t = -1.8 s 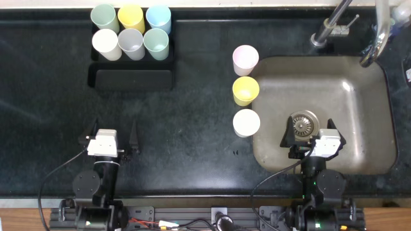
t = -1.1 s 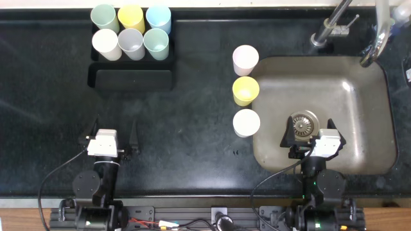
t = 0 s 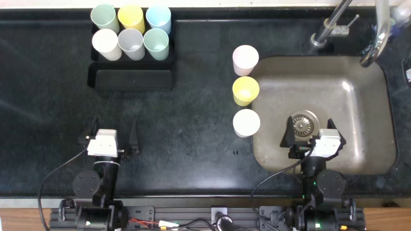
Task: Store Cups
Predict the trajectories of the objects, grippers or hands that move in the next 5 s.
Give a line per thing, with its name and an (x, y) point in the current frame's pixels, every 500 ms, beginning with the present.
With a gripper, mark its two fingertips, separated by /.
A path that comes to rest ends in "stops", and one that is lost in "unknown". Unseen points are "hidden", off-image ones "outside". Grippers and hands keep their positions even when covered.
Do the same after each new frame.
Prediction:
left gripper: (97, 117)/(135, 119) (97, 117)/(135, 119) (97, 117)/(135, 119) (97, 117)/(135, 119) (97, 116)/(135, 119) (99, 113)/(136, 118) (103, 106)/(139, 114) (147, 54)/(180, 67) (190, 45)/(218, 56) (216, 48)/(241, 56) (220, 54)/(244, 59)

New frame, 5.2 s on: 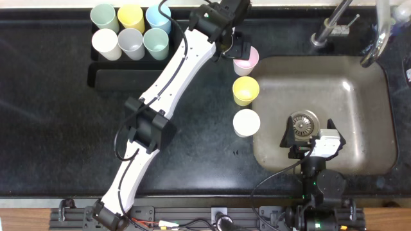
pink cup: (245, 60) (245, 60) (245, 60) (242, 59) (191, 40) (111, 25) (89, 56) (98, 70) (100, 65) (101, 67) (103, 69)
left gripper: (221, 55)/(244, 60) (223, 57)/(243, 62) (227, 56)/(240, 60) (229, 56)/(233, 58) (177, 35)/(180, 36) (94, 21)/(98, 20) (76, 58)/(80, 56) (85, 72)/(89, 70) (87, 67)/(91, 65) (89, 70)/(92, 68) (91, 72)/(94, 70)

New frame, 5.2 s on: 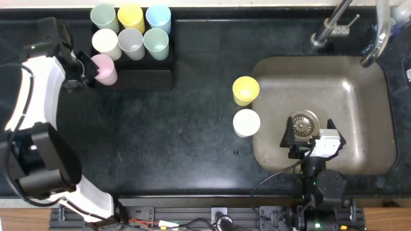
yellow cup: (245, 91) (245, 91) (245, 91) (245, 91) (245, 91) (206, 79) (166, 68) (127, 56) (127, 62) (128, 68) (129, 71)
left gripper: (91, 73)/(95, 71) (80, 74)/(101, 60) (195, 72)/(220, 77) (218, 90)/(243, 94) (225, 93)/(242, 96) (188, 82)/(200, 84) (151, 72)/(159, 71) (114, 61)/(117, 59) (115, 66)/(119, 64) (117, 72)/(121, 69) (115, 77)/(125, 70)

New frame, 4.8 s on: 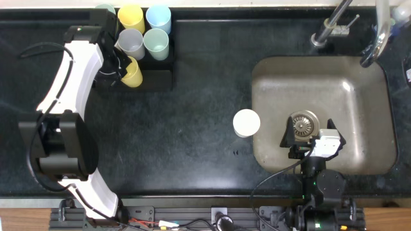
left gripper: (118, 75)/(123, 72) (110, 79)/(129, 66) (61, 67)/(100, 74) (71, 108)/(109, 105) (94, 119)/(130, 117) stops
right gripper: (290, 116)/(330, 118) (290, 116)/(330, 118) (290, 116)/(330, 118) (290, 116)/(330, 118) (290, 116)/(330, 118) (290, 116)/(330, 118) (289, 116)/(329, 118) (290, 118)/(332, 119) (282, 123)/(318, 118) (258, 124)/(286, 111) (249, 121)/(270, 108)

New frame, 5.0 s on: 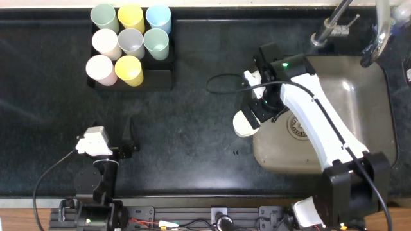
white cup: (246, 123) (247, 123) (222, 92) (169, 51) (165, 84) (162, 77) (162, 71) (163, 71) (162, 73) (161, 75) (157, 74)
right gripper: (249, 121)/(270, 108) (254, 117)/(258, 115) (231, 87)/(234, 85) (180, 49)/(183, 47) (170, 78)/(174, 75) (169, 72)/(172, 69) (167, 67)/(171, 65) (168, 67)/(171, 65) (167, 69)/(171, 67) (167, 71)/(170, 69) (160, 76)/(177, 65)

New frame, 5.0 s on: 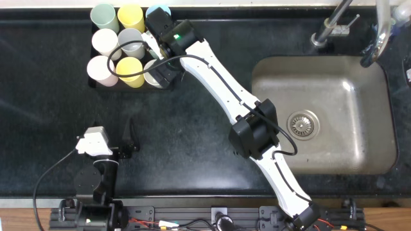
right gripper: (160, 76)/(177, 65) (160, 72)/(180, 59) (187, 33)/(215, 21) (284, 34)/(319, 29) (281, 64)/(322, 64) (279, 98)/(321, 99) (290, 108)/(331, 113) (298, 116)/(338, 123) (300, 115)/(341, 123) (308, 114)/(349, 124) (308, 114)/(349, 124)

